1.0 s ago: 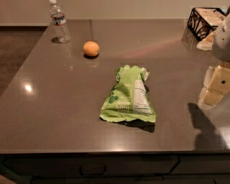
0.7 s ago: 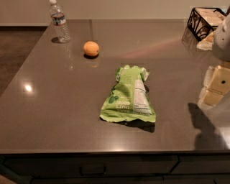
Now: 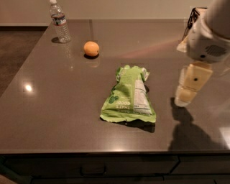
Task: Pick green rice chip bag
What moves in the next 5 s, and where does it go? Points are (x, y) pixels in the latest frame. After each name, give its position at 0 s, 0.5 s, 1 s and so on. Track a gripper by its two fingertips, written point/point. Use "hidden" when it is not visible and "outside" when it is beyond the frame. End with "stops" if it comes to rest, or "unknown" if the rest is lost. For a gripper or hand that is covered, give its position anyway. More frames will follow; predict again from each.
green rice chip bag: (129, 96) (129, 96) (129, 96) (129, 96) (129, 96) (128, 97) (126, 99) (124, 96) (123, 90) (123, 80) (122, 70)
robot gripper: (180, 104)/(181, 88) (161, 98)/(165, 84) (142, 93)/(148, 81) (128, 91)/(136, 80) (121, 96)/(130, 84) (119, 99)/(127, 89) (119, 99)/(124, 93) (119, 93)/(123, 89) (120, 86)/(123, 83) (120, 75)/(123, 72) (121, 64)/(124, 61)

